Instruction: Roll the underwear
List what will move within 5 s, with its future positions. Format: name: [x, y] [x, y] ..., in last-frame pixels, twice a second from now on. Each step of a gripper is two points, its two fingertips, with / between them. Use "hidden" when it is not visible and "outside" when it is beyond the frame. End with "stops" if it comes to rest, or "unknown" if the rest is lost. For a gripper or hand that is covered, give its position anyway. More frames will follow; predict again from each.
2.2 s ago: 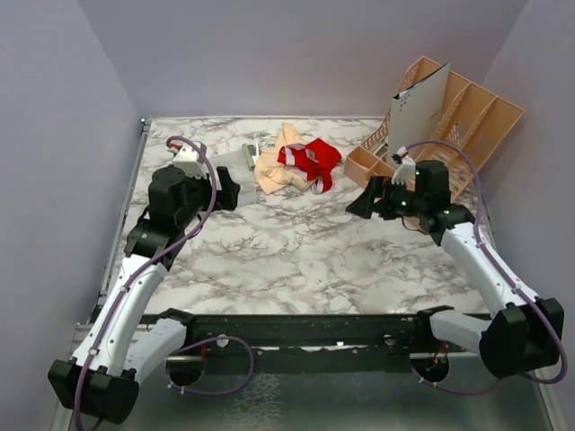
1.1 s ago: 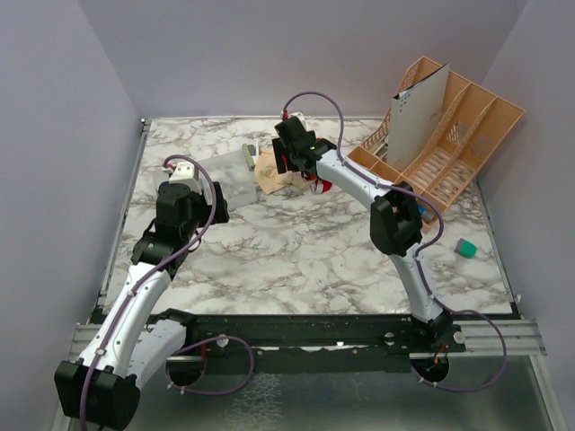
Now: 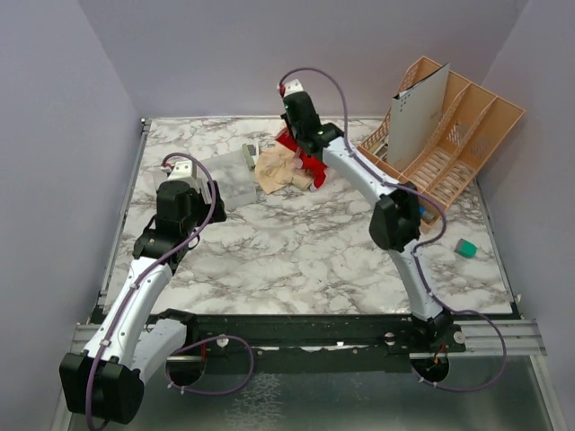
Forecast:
red underwear with white trim: [305, 154] [308, 169] [312, 255] [313, 253] [315, 251] [315, 250] [315, 250] [308, 244] [294, 244] [280, 247] [273, 248]
robot's left gripper: [189, 206]/[221, 202] [212, 200]/[241, 202] [240, 203]/[261, 212] [274, 233]/[294, 241] [276, 238]/[297, 241] [294, 228]/[303, 229] [300, 231]/[302, 231] [298, 223]/[298, 223] [289, 220]/[289, 220] [267, 238]/[267, 238] [241, 250]/[241, 250]
robot's right gripper: [301, 129]/[301, 129] [337, 94]/[337, 94] [319, 223]/[320, 223] [312, 214]/[337, 209] [347, 238]/[373, 241] [342, 252]/[365, 260] [335, 249]/[348, 254] [343, 234]/[344, 235] [325, 244]/[344, 247] [317, 243]/[330, 243] [291, 234]/[303, 232]

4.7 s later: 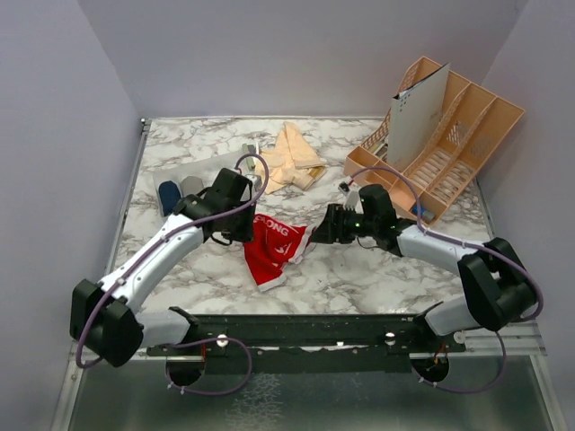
red underwear with white trim: [274, 248] [272, 249] [271, 250] [271, 249] [287, 226] [298, 245] [299, 265] [303, 258] stops
robot's left gripper: [252, 238]/[252, 238] [241, 250]/[241, 250] [240, 246]/[240, 246] [242, 246]/[242, 246] [243, 230]/[243, 230] [227, 215]/[227, 215] [253, 249]/[253, 249] [255, 236]/[255, 237] [240, 220]/[266, 223] [262, 247]/[282, 247] [261, 252]/[281, 251]
robot's right gripper: [309, 239]/[320, 239] [285, 231]/[296, 229] [274, 235]/[284, 230] [276, 229]/[279, 228] [302, 205]/[302, 205] [374, 238]/[375, 237] [352, 245]/[353, 245] [344, 213]/[354, 210] [331, 219]/[339, 217] [329, 264]/[335, 264] [336, 274]/[343, 274]

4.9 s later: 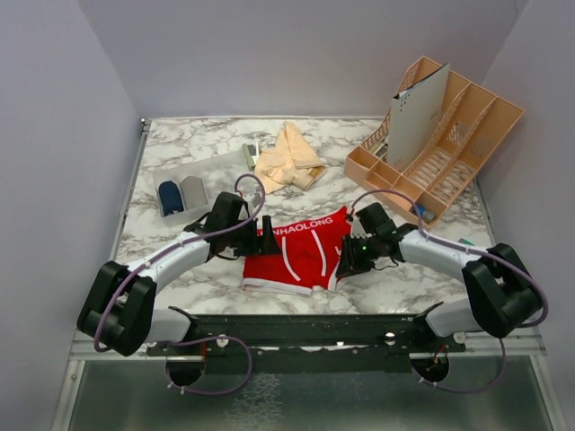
red underwear with white trim: [305, 254] [305, 254] [305, 254] [305, 254] [306, 255] [310, 259] [312, 260] [312, 260] [323, 258] stops
robot's left gripper: [261, 252]/[281, 251] [260, 253]/[280, 252] [260, 251]/[280, 251] [259, 253]/[279, 252] [259, 253]/[279, 252] [260, 251]/[280, 250] [258, 255]/[279, 253] [259, 254]/[279, 253] [252, 252]/[274, 250] [258, 246]/[278, 245] [272, 239]/[292, 240]
robot's right gripper: [337, 275]/[342, 274] [335, 272]/[345, 275] [331, 266]/[338, 269] [334, 265]/[341, 268] [336, 263]/[336, 263] [348, 280]/[348, 280] [352, 252]/[368, 256] [362, 254]/[376, 256] [370, 249]/[385, 252] [379, 240]/[395, 245] [377, 248]/[391, 253]

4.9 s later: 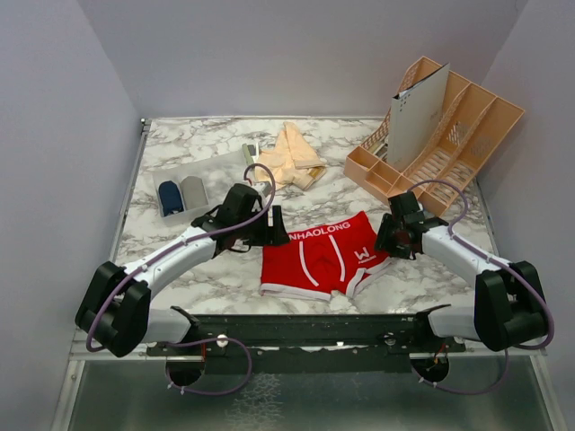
red underwear with white trim: [323, 258] [322, 257] [318, 255] [314, 252] [314, 252] [314, 252] [314, 252] [314, 252] [314, 252] [315, 250] [316, 245]
robot's left gripper: [269, 240]/[289, 240] [283, 249]/[301, 251] [272, 246]/[288, 246] [268, 243]/[285, 245] [305, 210]/[323, 212] [346, 221]/[363, 221] [356, 219]/[369, 218] [358, 220]/[371, 222] [360, 221]/[362, 222] [360, 220]/[360, 220] [352, 188]/[352, 188]
robot's right gripper: [377, 248]/[391, 253] [378, 249]/[392, 254] [375, 249]/[392, 255] [367, 255]/[379, 259] [372, 261]/[372, 261] [368, 262]/[368, 262] [367, 262]/[367, 262] [367, 263]/[367, 263] [367, 263]/[367, 263] [377, 251]/[377, 251] [375, 244]/[375, 244]

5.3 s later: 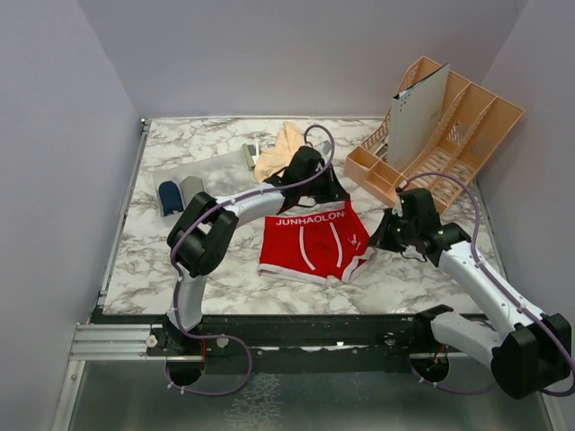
red underwear with white trim: [314, 243] [310, 242] [305, 243] [300, 244] [295, 246] [292, 247] stops
robot's left gripper: [347, 196]/[347, 196] [336, 190]/[336, 190] [308, 195]/[308, 195] [279, 200]/[279, 200] [273, 210]/[273, 210] [270, 212]/[270, 212] [259, 217]/[271, 216] [248, 216]/[268, 213] [236, 235]/[260, 227] [233, 243]/[253, 227] [235, 249]/[256, 236]
robot's right gripper: [369, 243]/[369, 243] [357, 243]/[357, 243] [334, 246]/[334, 246] [296, 255]/[296, 255] [279, 259]/[279, 259] [267, 259]/[267, 259] [249, 262]/[259, 261] [293, 249]/[298, 248] [303, 270]/[309, 268] [303, 256]/[317, 252] [307, 254]/[315, 253]

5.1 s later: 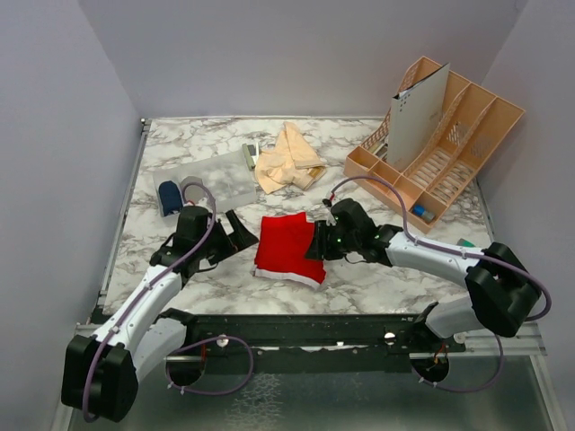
red underwear with white trim: [289, 249] [289, 249] [295, 252] [311, 261] stops
robot's left gripper: [234, 250]/[256, 239] [237, 253]/[261, 244] [252, 265]/[276, 261] [266, 272]/[287, 271] [278, 268]/[291, 267] [279, 274]/[282, 274] [270, 268]/[285, 268] [284, 240]/[295, 240] [277, 234]/[285, 235] [273, 232]/[288, 233] [273, 249]/[289, 251]
robot's right gripper: [306, 256]/[314, 255] [308, 259]/[314, 259] [319, 276]/[325, 276] [330, 273]/[340, 273] [316, 228]/[321, 228] [318, 224]/[321, 223] [311, 210]/[316, 209] [320, 243]/[323, 243] [321, 249]/[324, 248] [317, 225]/[320, 224] [320, 221]/[324, 221]

